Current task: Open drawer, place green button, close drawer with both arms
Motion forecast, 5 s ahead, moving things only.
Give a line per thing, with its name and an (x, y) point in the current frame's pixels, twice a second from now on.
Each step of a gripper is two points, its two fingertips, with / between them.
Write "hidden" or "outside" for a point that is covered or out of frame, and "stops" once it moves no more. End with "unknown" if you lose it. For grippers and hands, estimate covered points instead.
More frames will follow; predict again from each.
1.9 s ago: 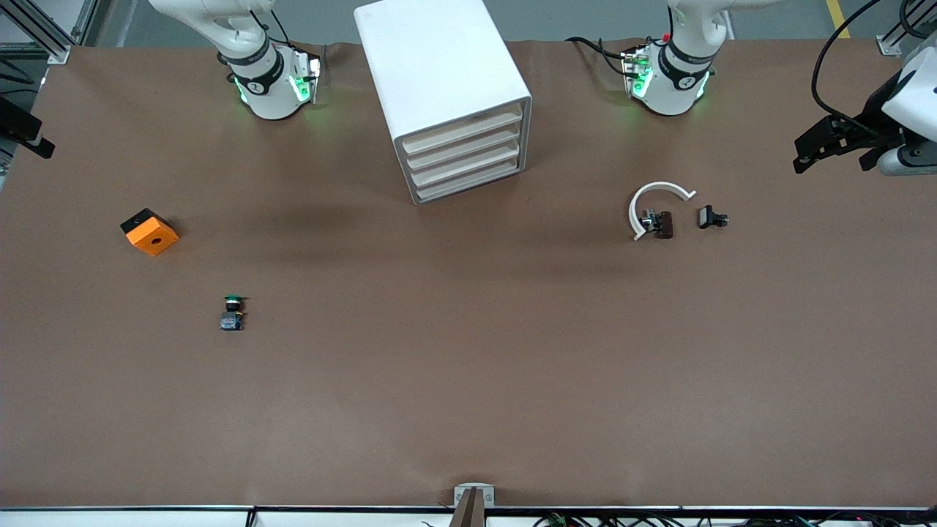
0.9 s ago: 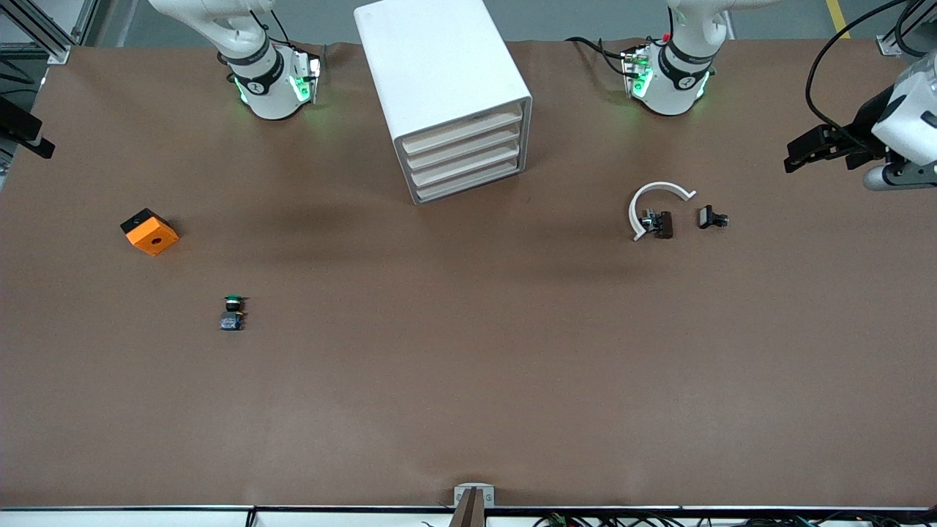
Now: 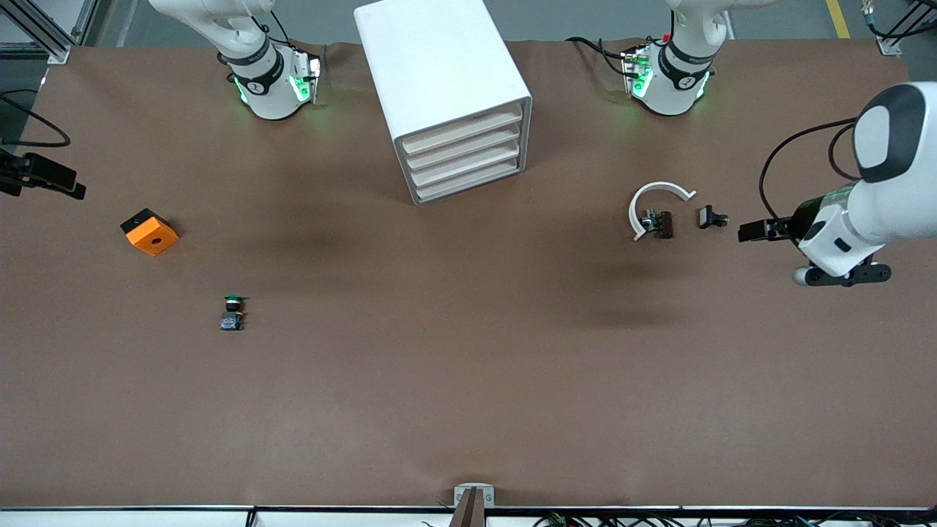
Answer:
robot's left gripper: (741, 237)/(788, 234) (705, 261)/(749, 255) (656, 272)/(694, 249) (604, 274)/(629, 236) (544, 256)/(555, 215) (524, 239)/(531, 202) (515, 217)/(519, 186) (510, 204)/(512, 180) (506, 182)/(507, 168) (505, 177)/(506, 164) (498, 169)/(499, 157)
robot's right gripper: (22, 191)/(81, 194) (40, 224)/(95, 229) (81, 248)/(131, 254) (150, 290)/(192, 296) (183, 314)/(223, 319) (201, 317)/(239, 321) (208, 318)/(245, 322) (210, 317)/(247, 321) (220, 319)/(242, 321) stops

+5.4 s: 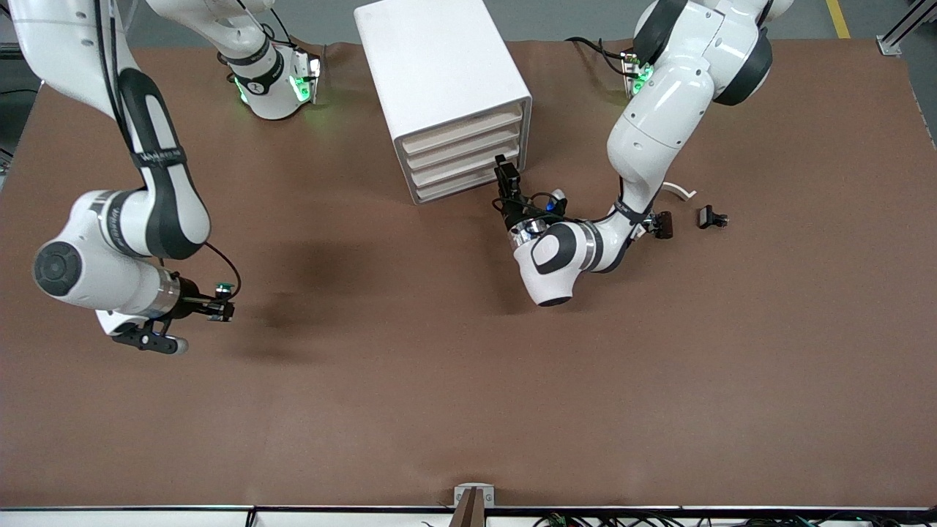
green push button: (221, 303) (199, 251) (226, 238) (262, 231) (288, 228) (324, 232) (366, 233) (414, 221) (458, 203) (472, 196) (486, 189)
white drawer: (460, 149) (460, 149) (460, 149) (460, 149) (462, 153) (467, 164) (471, 174) (473, 181) stops
robot's left gripper: (497, 166)/(498, 155) (495, 159)/(496, 149) (493, 147)/(493, 139) (493, 140)/(493, 137) (495, 146)/(495, 143) (502, 163)/(502, 160) (510, 177)/(510, 174) (516, 185)/(516, 182) (517, 197)/(519, 181) (528, 220)/(532, 194) (537, 232)/(551, 200)
robot's right gripper: (212, 307)/(229, 311) (195, 255)/(213, 261) (183, 211)/(200, 221) (235, 227)/(251, 239) (278, 228)/(293, 241) (296, 231)/(311, 245) (352, 235)/(365, 249) (403, 219)/(415, 232) (450, 202)/(462, 214) (467, 187)/(479, 198) (478, 183)/(489, 195)

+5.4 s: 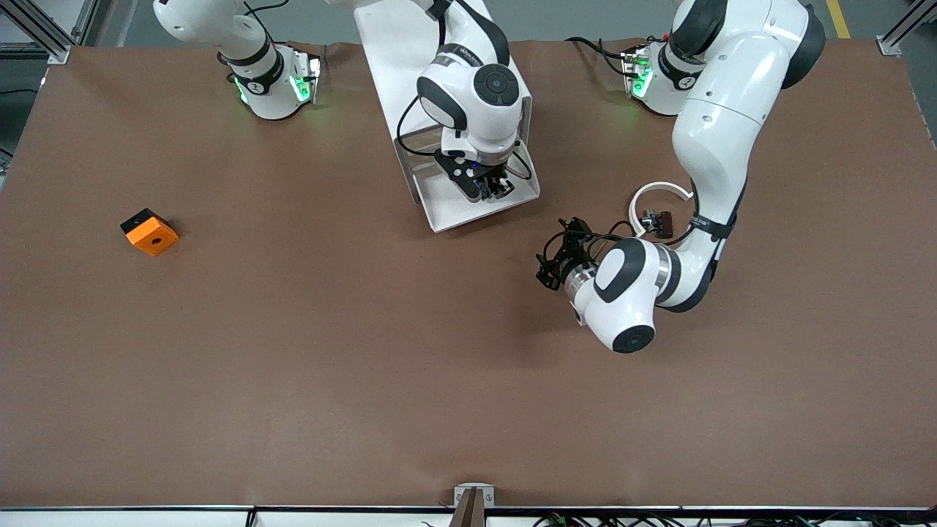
robot's left gripper: (539, 254)/(560, 222) (545, 283)/(571, 253) (550, 317)/(578, 289) (545, 336)/(574, 308) (552, 343)/(584, 319) (550, 339)/(585, 319) (528, 315)/(565, 299) (505, 286)/(543, 274) (484, 263)/(522, 254) (462, 252)/(500, 246) (460, 232)/(497, 226)
robot's right gripper: (479, 182)/(490, 193) (481, 179)/(491, 191) (482, 182)/(492, 194) (487, 182)/(496, 195) (486, 179)/(502, 201) (460, 188)/(489, 217) (376, 195)/(417, 221) (208, 199)/(258, 218) (84, 213)/(137, 220) (63, 214)/(116, 219) (49, 214)/(105, 221)

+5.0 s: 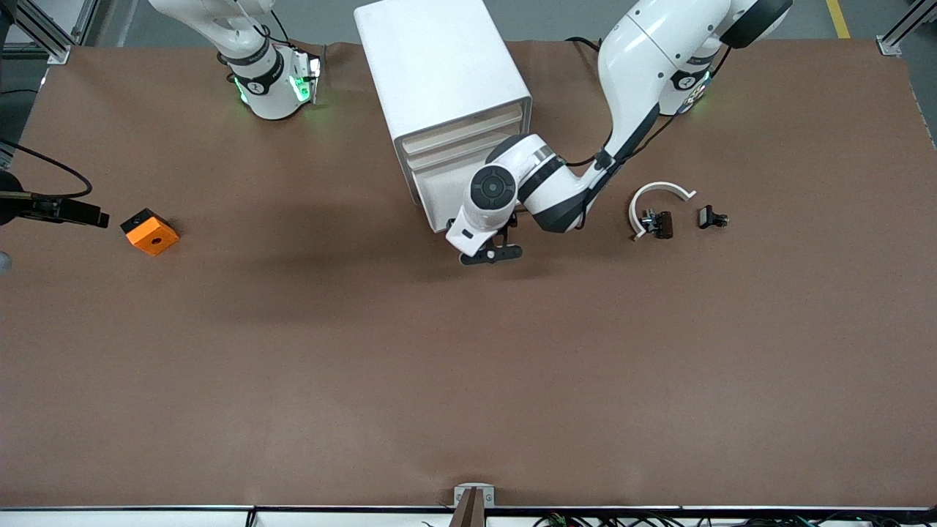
white drawer: (474, 183) (467, 167) (461, 152) stops
robot's left gripper: (460, 232)/(497, 226) (452, 210)/(489, 205) (450, 192)/(486, 185) (445, 179)/(480, 169) (447, 178)/(481, 167) (457, 210)/(493, 196) (530, 258)/(569, 244) (652, 254)/(696, 244) (708, 222)/(757, 219) (738, 188)/(788, 186) (751, 173)/(804, 170)
robot's right gripper: (49, 214)/(105, 221) (0, 189)/(60, 199) outside/(35, 171) outside/(48, 160) outside/(59, 149) (1, 153)/(66, 153) outside/(60, 149) outside/(64, 141) stops

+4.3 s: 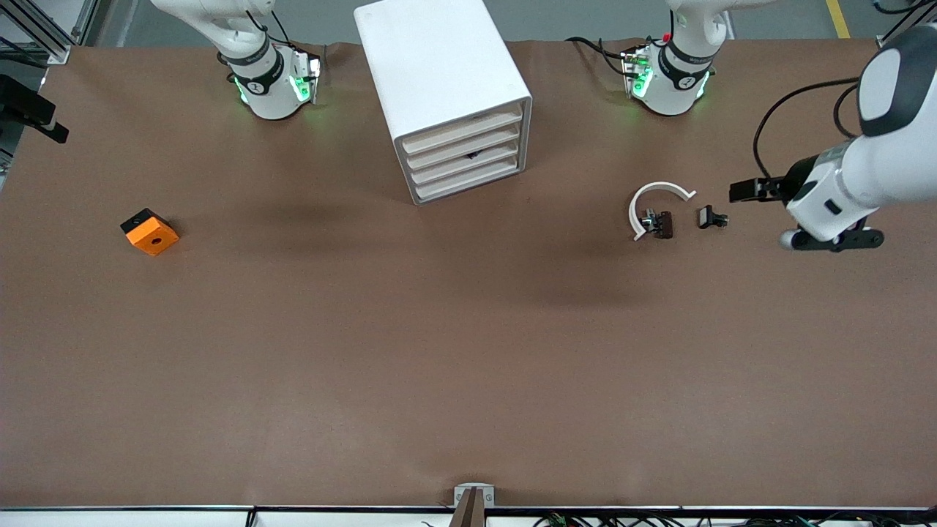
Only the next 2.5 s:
robot's left gripper: (731, 197)/(782, 196) (739, 177)/(789, 175) (776, 171)/(832, 168) (789, 178)/(847, 176) (795, 170)/(855, 168) (796, 171)/(857, 170)

